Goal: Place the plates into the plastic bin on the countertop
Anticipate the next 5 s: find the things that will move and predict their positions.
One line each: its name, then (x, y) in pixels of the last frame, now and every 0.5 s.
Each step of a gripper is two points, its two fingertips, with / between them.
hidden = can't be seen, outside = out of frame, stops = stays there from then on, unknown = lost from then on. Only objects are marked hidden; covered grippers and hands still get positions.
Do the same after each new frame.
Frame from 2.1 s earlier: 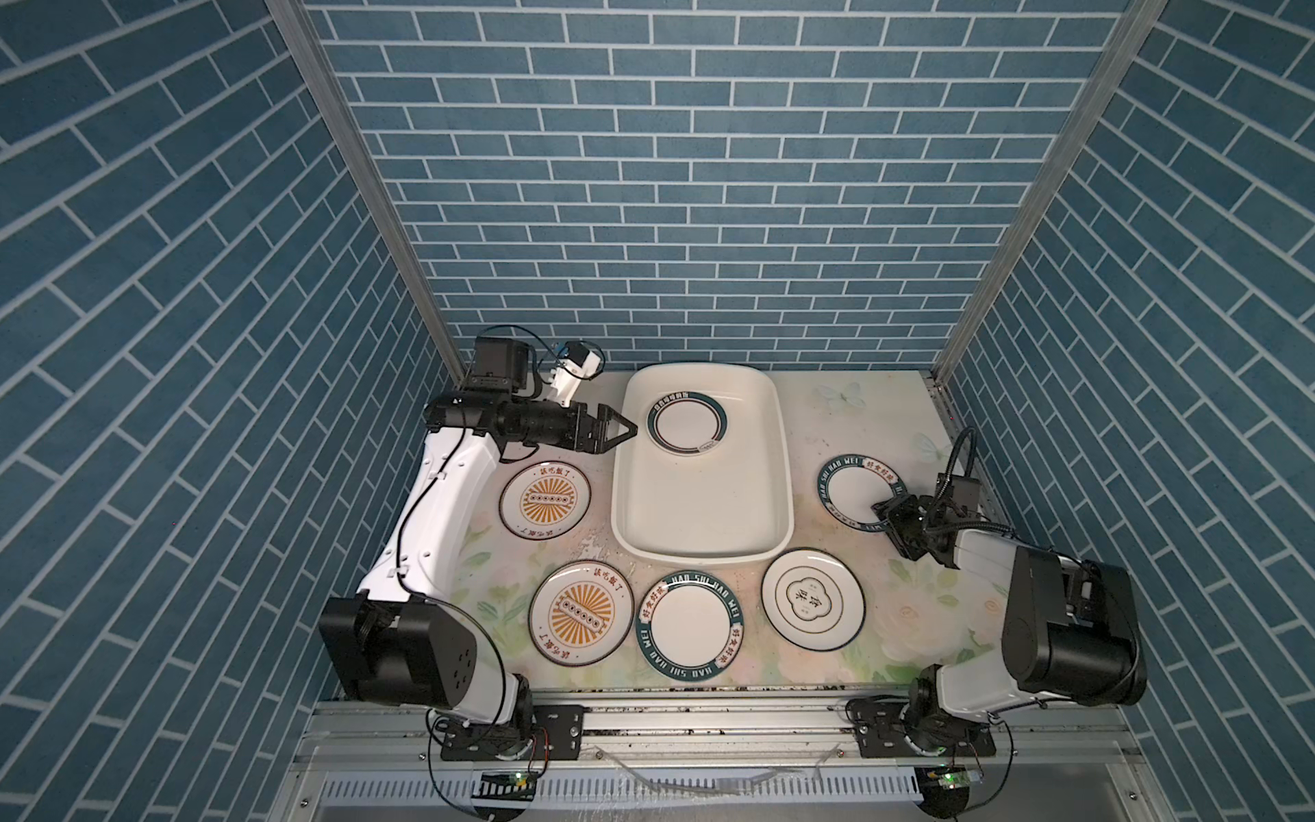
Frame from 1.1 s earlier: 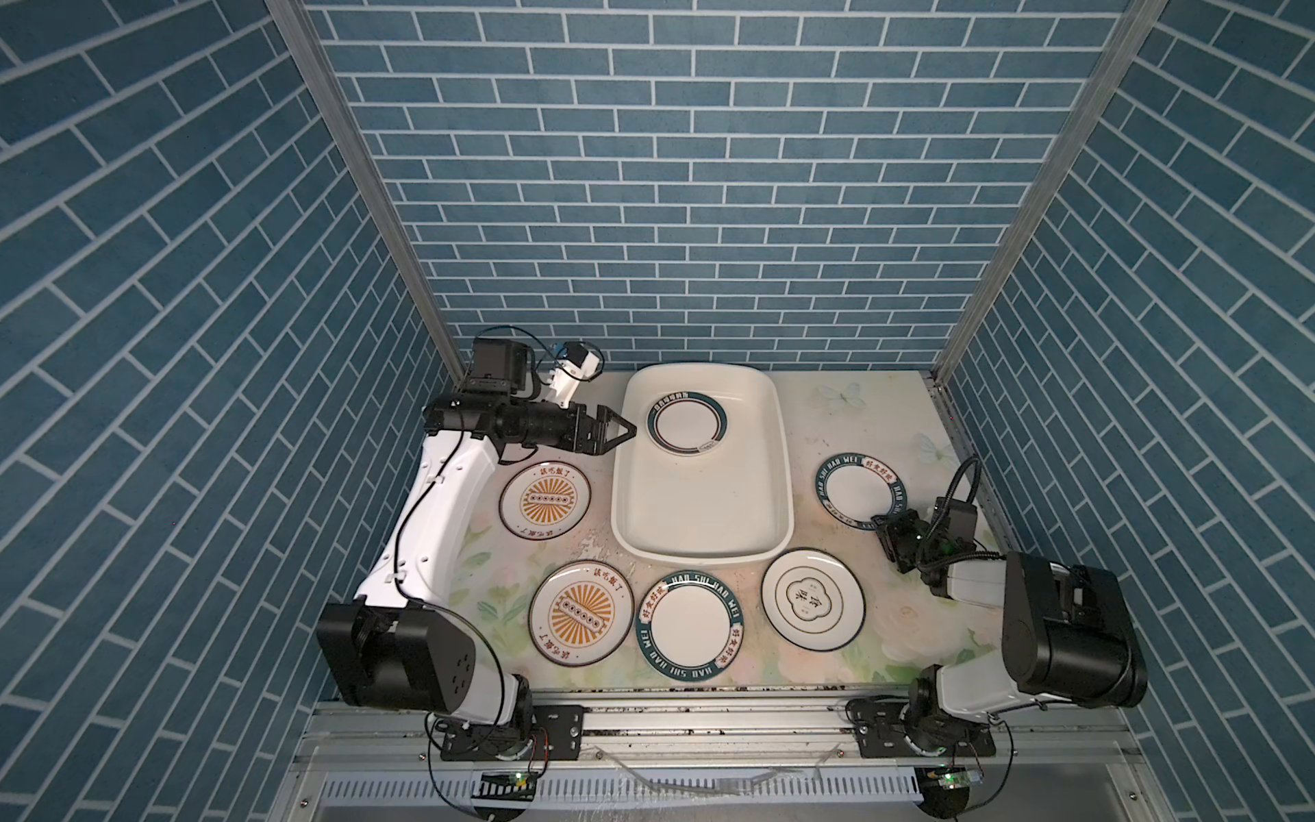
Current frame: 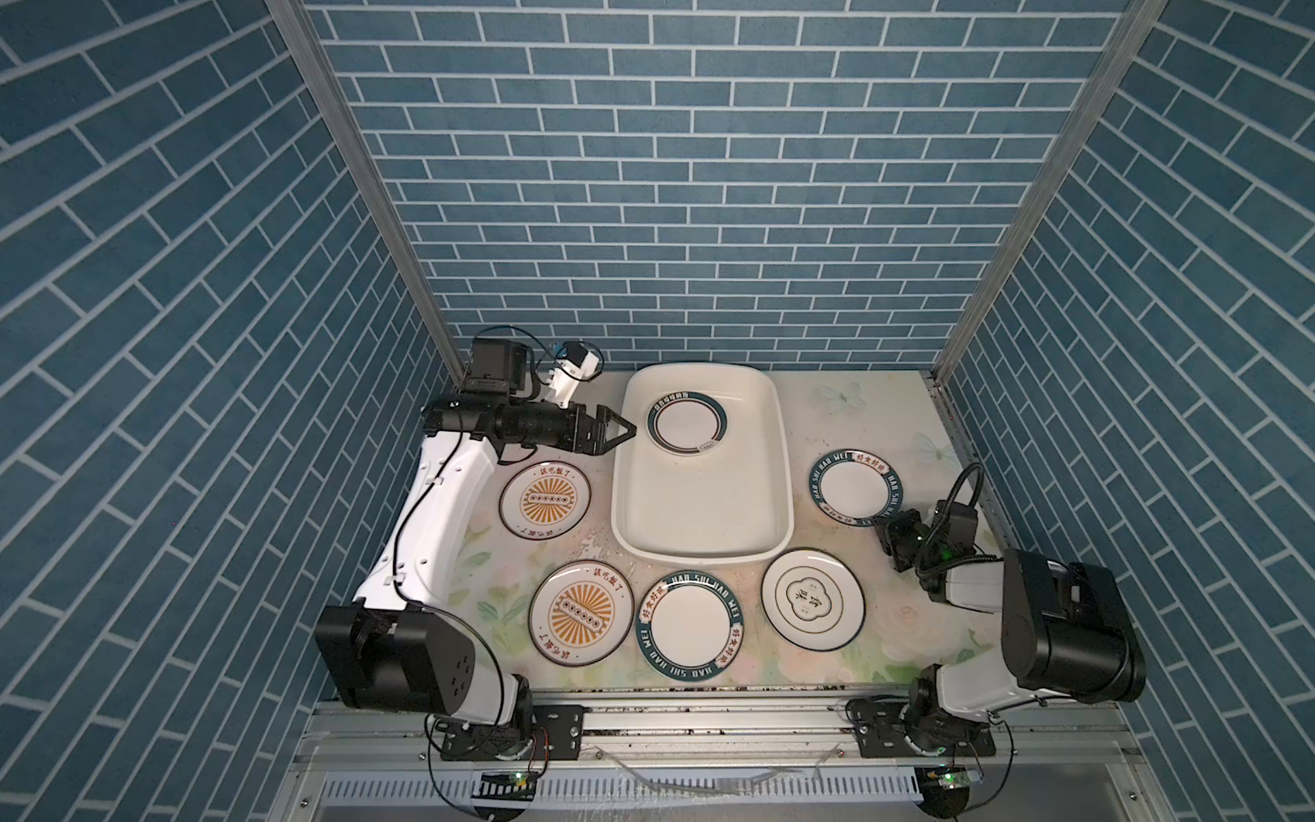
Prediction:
green-rimmed plate: (855, 487) (857, 473) (870, 439) (838, 405) (787, 386) (733, 397) (695, 407) (692, 413) stops
robot's left gripper: (598, 424)/(634, 431) (596, 423)/(633, 431) (594, 422)/(632, 431) (590, 422)/(629, 431) (577, 419)/(618, 427) (570, 416)/(611, 424) stops
robot's right gripper: (874, 520)/(874, 522) (875, 510)/(875, 511) (894, 467)/(895, 468) (881, 443)/(882, 444) (804, 399)/(805, 400) (739, 405)/(740, 406) (722, 417)/(723, 418) (716, 428)/(717, 428) stops

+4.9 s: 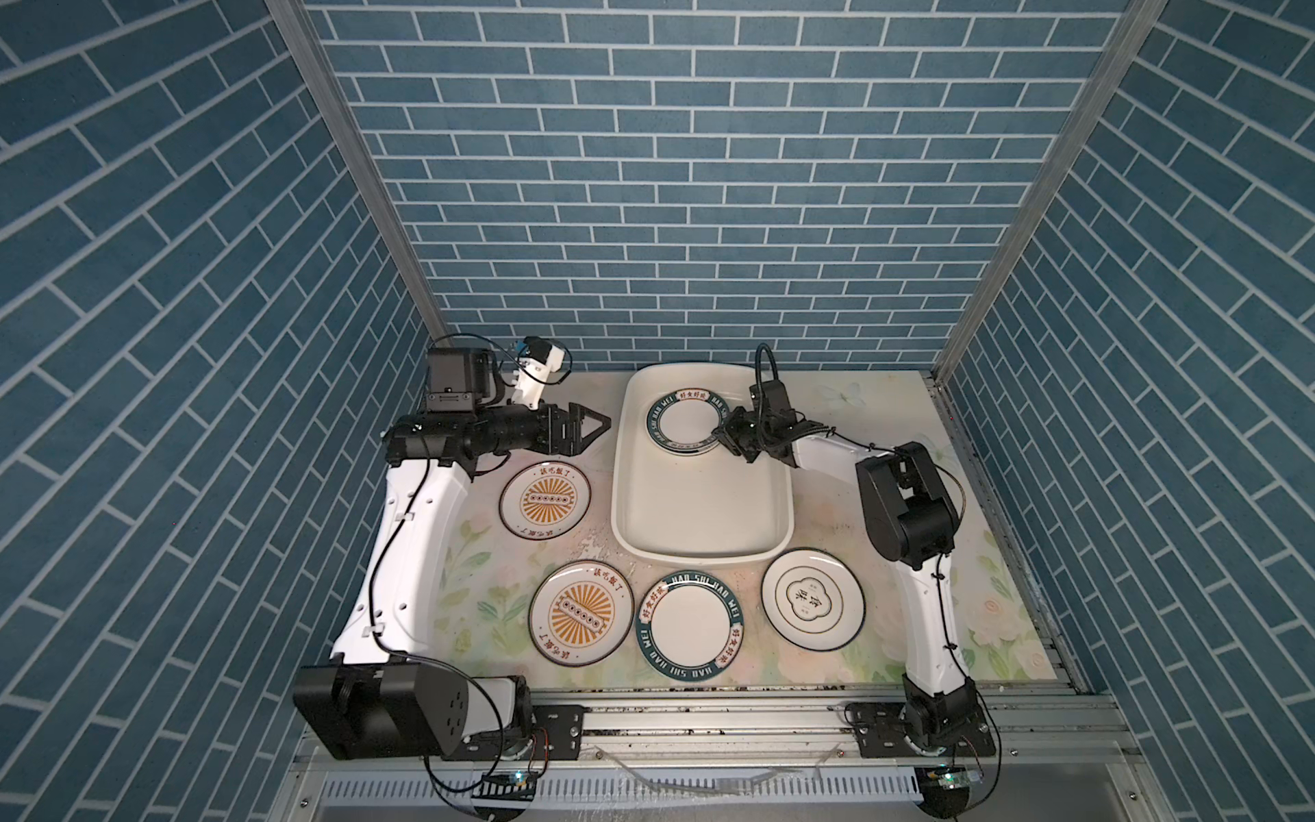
robot's left gripper: (568, 415)/(609, 422) (567, 415)/(607, 422) (568, 415)/(608, 422) (564, 414)/(605, 421) (539, 423)/(586, 426) (522, 442)/(565, 435) (495, 484)/(531, 462) (482, 490)/(517, 478) (483, 503)/(512, 491) (497, 510)/(520, 501) (509, 509)/(525, 502)
robot's right gripper: (711, 431)/(714, 435) (710, 434)/(715, 440) (711, 438)/(717, 445) (715, 416)/(721, 423) (747, 402)/(755, 407) (777, 436)/(787, 441) (779, 438)/(789, 444) (764, 435)/(773, 439) stops

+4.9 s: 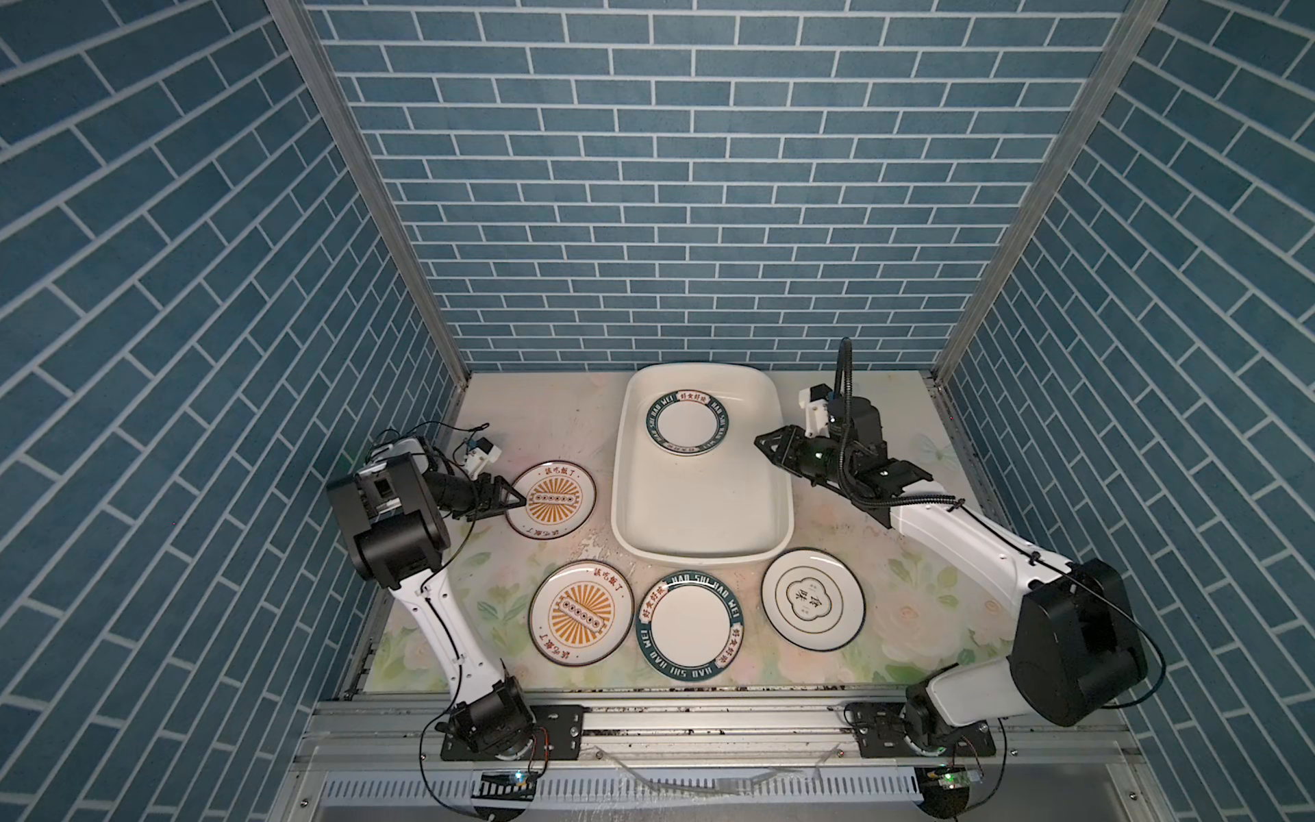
orange sunburst plate: (551, 499) (551, 499) (555, 499) (558, 499) (560, 499) (549, 475) (533, 437) (556, 415) (625, 429) (694, 442) (694, 474)
robot's left gripper: (509, 510)/(525, 503) (511, 507)/(524, 501) (514, 508)/(522, 504) (515, 509)/(520, 507) (519, 500)/(521, 499) (507, 473)/(509, 472) (490, 436)/(493, 435) (491, 378)/(493, 377) (597, 384)/(599, 385) (656, 418)/(658, 419) (669, 452)/(671, 453)
robot's right gripper: (757, 439)/(764, 443) (753, 437)/(759, 441) (753, 435)/(758, 438) (751, 434)/(757, 438) (751, 433)/(757, 437) (748, 430)/(754, 434) (746, 432)/(752, 436) (749, 430)/(755, 434) (826, 406)/(832, 411) (849, 431)/(856, 437) (850, 437)/(856, 443)

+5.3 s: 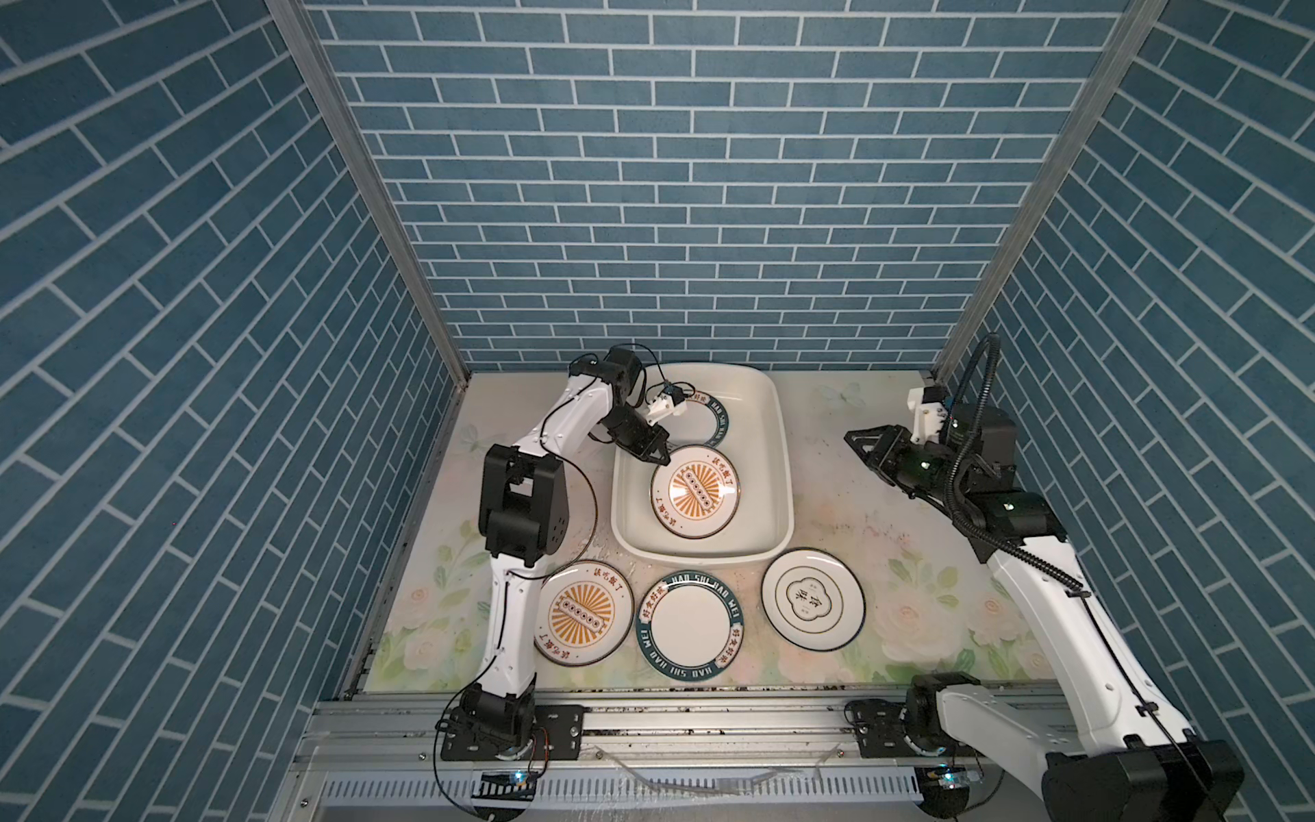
robot's left gripper: (666, 461)/(668, 462) (675, 464)/(677, 465) (679, 466)/(680, 467) (684, 466)/(686, 468) (684, 467)/(686, 469) (684, 468)/(687, 470) (679, 470)/(683, 473) (672, 469)/(679, 475) (667, 467)/(678, 477) (656, 447)/(673, 464) (622, 402)/(656, 425)
robot's right gripper: (849, 434)/(855, 441) (846, 434)/(852, 441) (844, 434)/(850, 440) (842, 434)/(848, 440) (840, 433)/(846, 439) (837, 433)/(843, 439) (834, 431)/(840, 437) (827, 433)/(834, 441) (793, 417)/(802, 424) (747, 437)/(760, 443) (734, 462)/(751, 469)

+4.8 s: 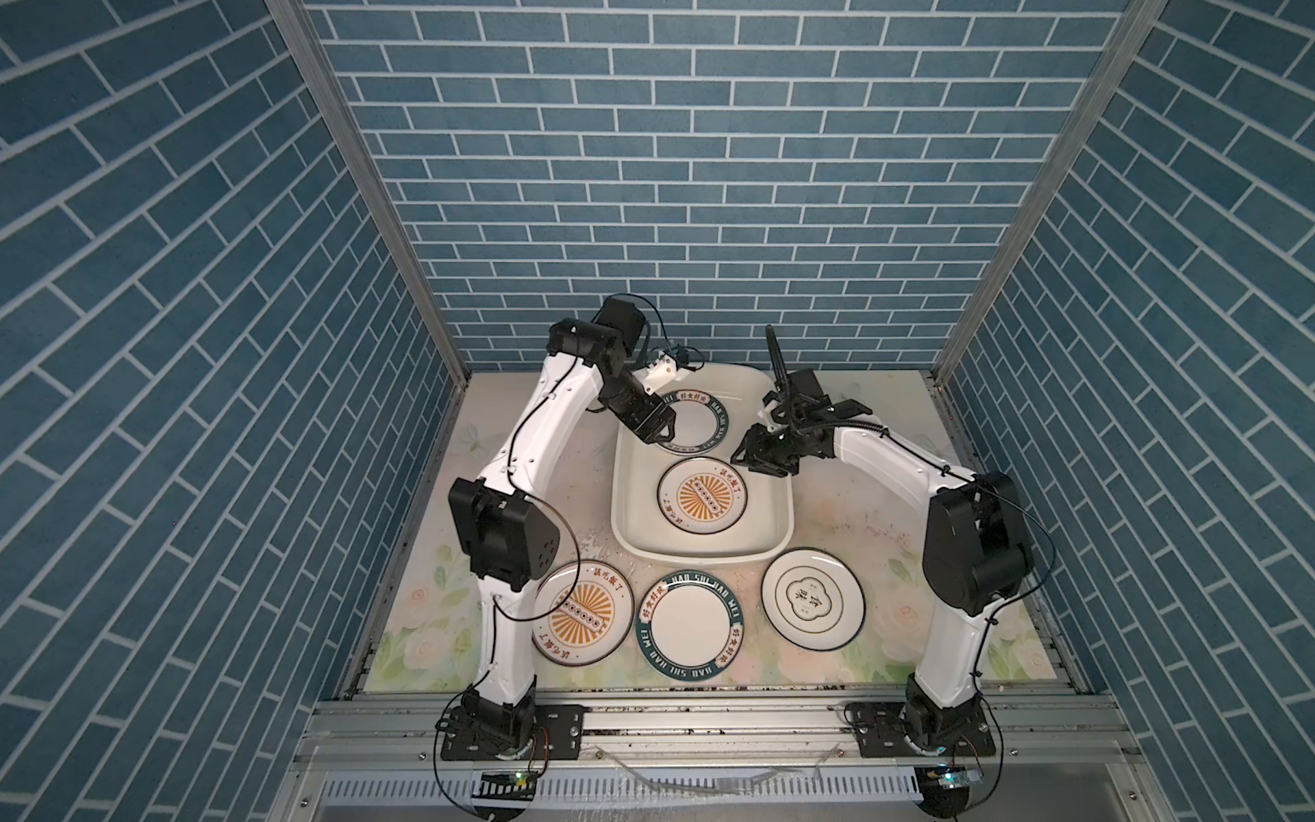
robot's left gripper: (643, 415)/(669, 439) (586, 405)/(628, 418) (592, 415)/(633, 431) (593, 418)/(633, 436) (592, 419)/(633, 435) (584, 415)/(626, 429) (592, 413)/(630, 428) (605, 429)/(636, 446) stops
robot's right gripper: (733, 459)/(749, 465) (730, 458)/(748, 465) (720, 462)/(738, 469) (719, 466)/(737, 473) (709, 471)/(726, 477) (714, 456)/(732, 462) (787, 430)/(807, 438) (856, 555)/(875, 571) (868, 597)/(885, 616) (857, 609)/(872, 628) (852, 614)/(867, 633)

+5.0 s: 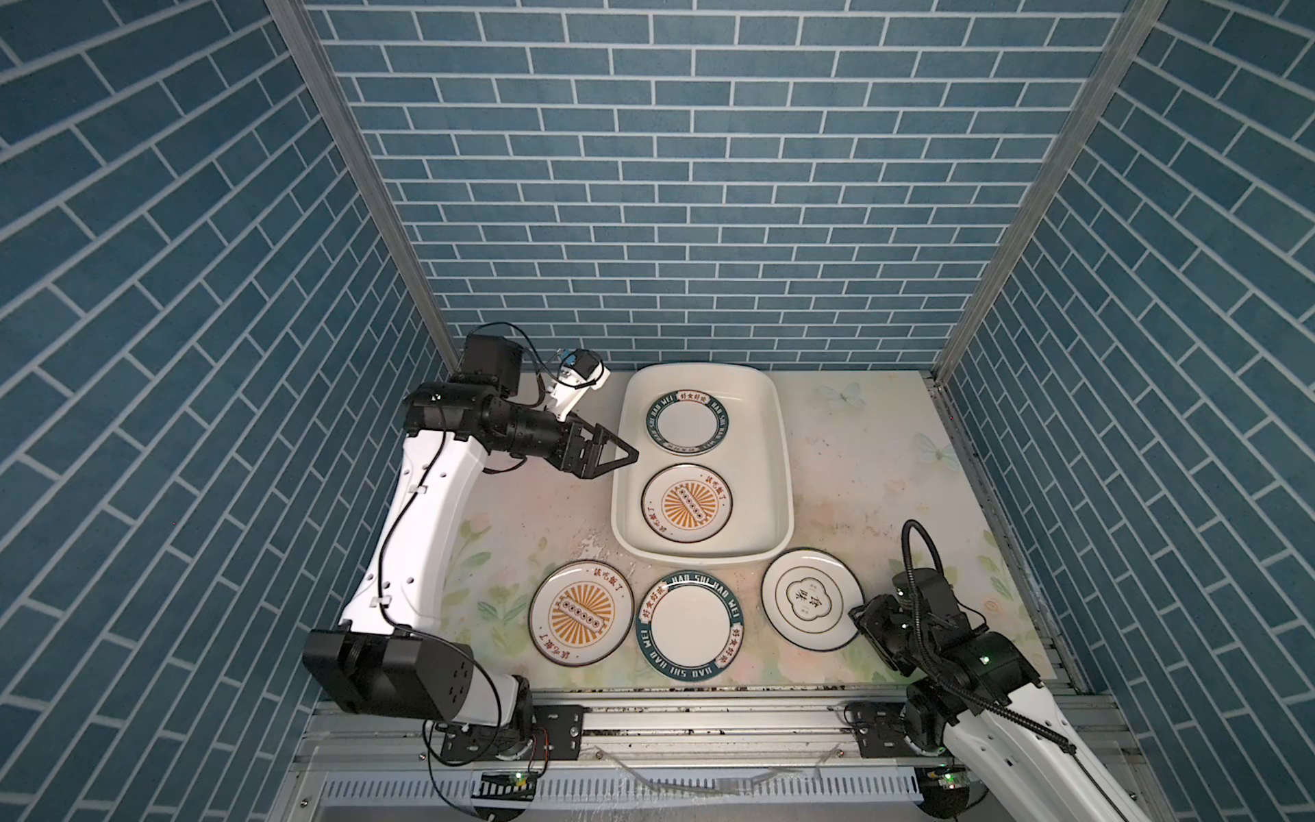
robot's left gripper: (605, 439)/(636, 456) (605, 440)/(636, 456) (605, 441)/(636, 458) (617, 450)/(647, 471) (693, 539)/(717, 563) (748, 584)/(776, 609) (760, 585)/(795, 607) (758, 597)/(800, 617) (757, 606)/(800, 634) (759, 607)/(802, 638) (762, 614)/(804, 650)
robot's right gripper: (852, 614)/(867, 633) (846, 618)/(858, 636) (846, 618)/(854, 632) (847, 614)/(853, 626) (847, 614)/(854, 626) (846, 614)/(854, 627) (846, 612)/(852, 624) (847, 614)/(854, 626) (850, 610)/(857, 622) (855, 606)/(863, 620) (870, 593)/(880, 608)

